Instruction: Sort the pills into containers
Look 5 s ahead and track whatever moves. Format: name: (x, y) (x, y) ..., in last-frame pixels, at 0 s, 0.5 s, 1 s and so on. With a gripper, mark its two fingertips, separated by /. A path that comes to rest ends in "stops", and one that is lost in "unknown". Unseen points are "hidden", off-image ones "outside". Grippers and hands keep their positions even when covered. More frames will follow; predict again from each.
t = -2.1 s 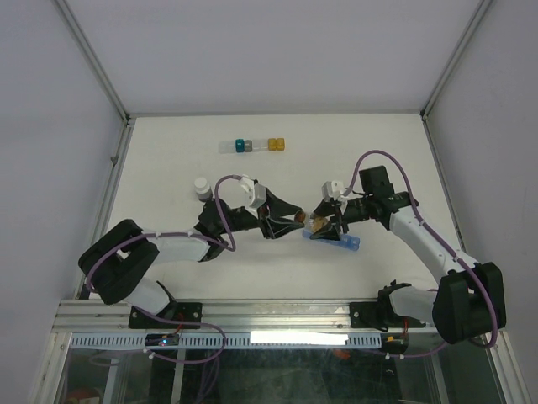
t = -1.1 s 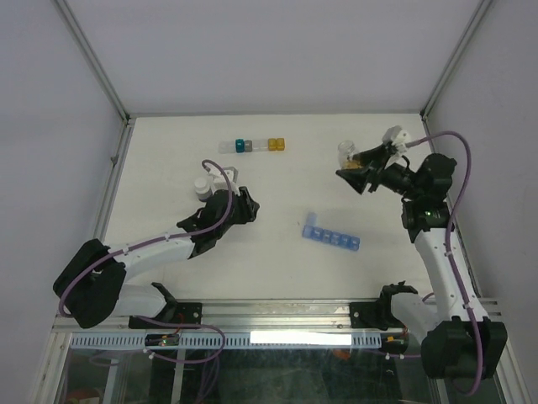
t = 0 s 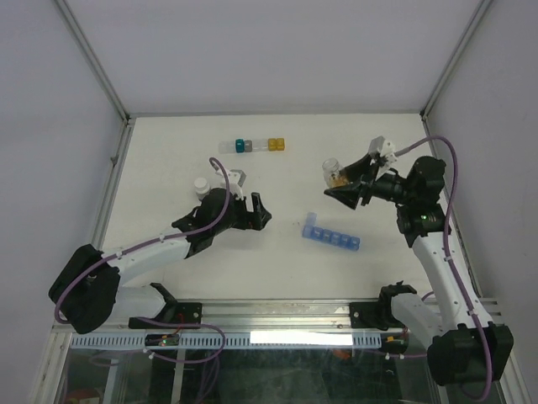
clear pill bottle: (335, 174) (324, 212) (324, 221) hidden hidden hidden hidden hidden hidden hidden hidden
robot's left gripper: (248, 212)/(270, 215) (277, 225)/(281, 227) (249, 203)/(272, 213) (236, 205)/(261, 213) stops
robot's right gripper: (326, 188)/(331, 173) (323, 224)/(327, 209) (325, 239)/(328, 226) (326, 242)/(330, 229) (328, 241)/(331, 227) stops

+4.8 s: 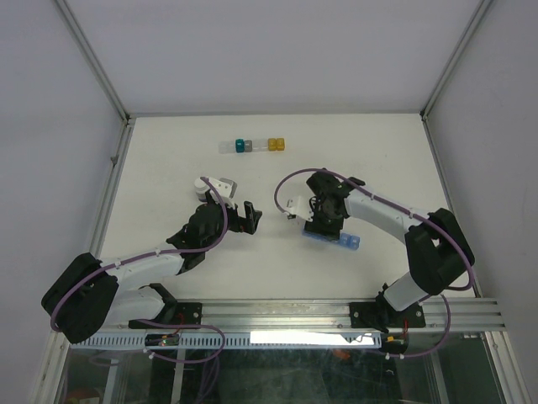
clear pill bottle: hidden hidden hidden hidden hidden hidden hidden hidden (322, 219) (312, 202) (316, 201)
robot's left gripper: (235, 204)/(261, 212) (235, 204)/(261, 212) (235, 204)/(261, 212) (235, 204)/(261, 212) (235, 204)/(261, 212) (235, 204)/(261, 212) (235, 204)/(261, 212) (235, 204)/(261, 212) (233, 204)/(259, 212) (226, 214)/(250, 216) (232, 212)/(254, 213)
robot's right gripper: (329, 238)/(331, 224) (329, 237)/(330, 223) (328, 236)/(330, 222) (328, 237)/(330, 223) (328, 237)/(330, 223) (328, 237)/(330, 223) (330, 235)/(332, 221) (328, 236)/(330, 221) (326, 239)/(330, 225) (307, 216)/(309, 201) (312, 216)/(313, 201)

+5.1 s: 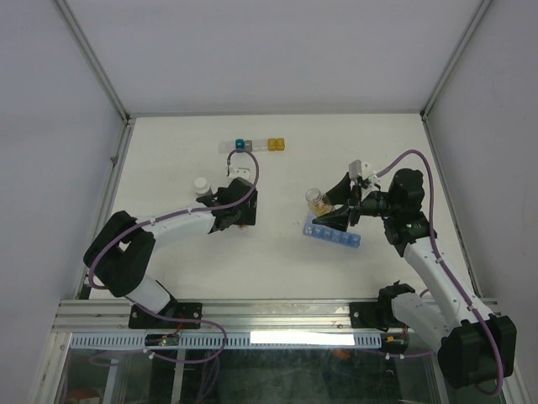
clear pill bottle: (319, 203) (319, 202) (320, 201) (321, 203) (322, 205) (322, 206) (316, 210) (312, 212) (310, 214) (308, 215) (311, 220)
small orange bottle cap: (243, 225) hidden hidden (276, 200) (279, 202) (285, 204) (291, 202) (295, 201) (295, 203) (296, 205) (300, 211)
robot's left gripper: (232, 215)/(250, 216) (234, 220)/(248, 223) (237, 223)/(248, 224) (260, 205)/(269, 208) (283, 206)/(287, 211) (286, 205)/(288, 210) (290, 202)/(294, 206) (294, 203)/(297, 207) (295, 205)/(298, 208) (293, 206)/(298, 210) (296, 208)/(301, 212)
robot's right gripper: (312, 218)/(313, 202) (313, 218)/(313, 202) (313, 217)/(314, 201) (315, 218)/(316, 203) (317, 219)/(318, 204) (317, 220)/(318, 205) (314, 222)/(315, 206) (306, 227)/(308, 211) stops

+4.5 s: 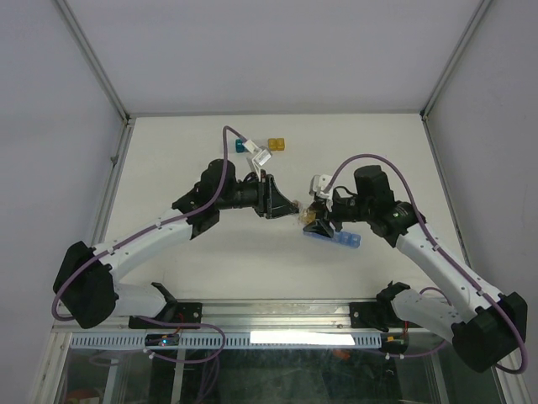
robot's left gripper: (294, 206)/(299, 210) (296, 208)/(302, 212) (304, 213)/(303, 223) (296, 196)/(300, 225) (273, 203)/(282, 220) (289, 189)/(304, 195) (297, 197)/(310, 202) (303, 202)/(310, 206) (309, 210)/(308, 222) (288, 198)/(293, 228) (281, 185)/(293, 196)
robot's right gripper: (304, 227)/(306, 211) (306, 229)/(309, 213) (309, 237)/(312, 223) (306, 228)/(307, 213) (308, 224)/(310, 207) (308, 224)/(310, 208) (309, 224)/(311, 208) (309, 224)/(311, 208) (311, 233)/(312, 217) (310, 226)/(312, 211) (309, 227)/(312, 211)

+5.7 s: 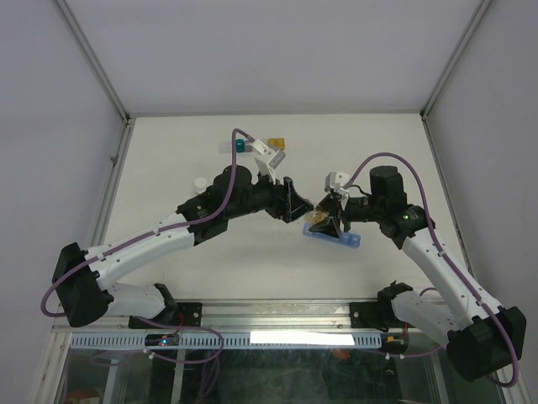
robot's left gripper: (299, 198)/(313, 206) (303, 202)/(313, 208) (306, 204)/(310, 213) (304, 186)/(303, 215) (276, 183)/(283, 201) (297, 196)/(311, 206) (307, 204)/(313, 209) (315, 212)/(315, 223) (301, 199)/(301, 233) (287, 196)/(300, 208) (304, 199)/(317, 207)

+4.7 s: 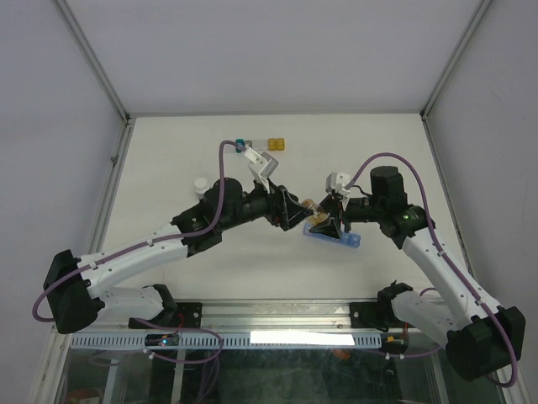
clear pill bottle: (316, 213) (317, 214) (316, 214) (315, 213) (316, 213) (317, 214) (317, 213) (316, 212) (317, 212) (318, 211) (301, 212)
small orange bottle cap: (308, 205) (309, 205) (308, 206) (308, 206) (309, 206) (310, 205) (311, 205) (311, 205) (312, 205) (313, 203) (296, 204)
robot's left gripper: (297, 198)/(312, 209) (309, 204)/(317, 209) (312, 210)/(312, 223) (290, 194)/(297, 224) (300, 193)/(316, 209) (308, 201)/(316, 209) (309, 200)/(310, 224) (287, 182)/(300, 210) (305, 191)/(318, 211) (311, 198)/(318, 208) (310, 200)/(316, 208)

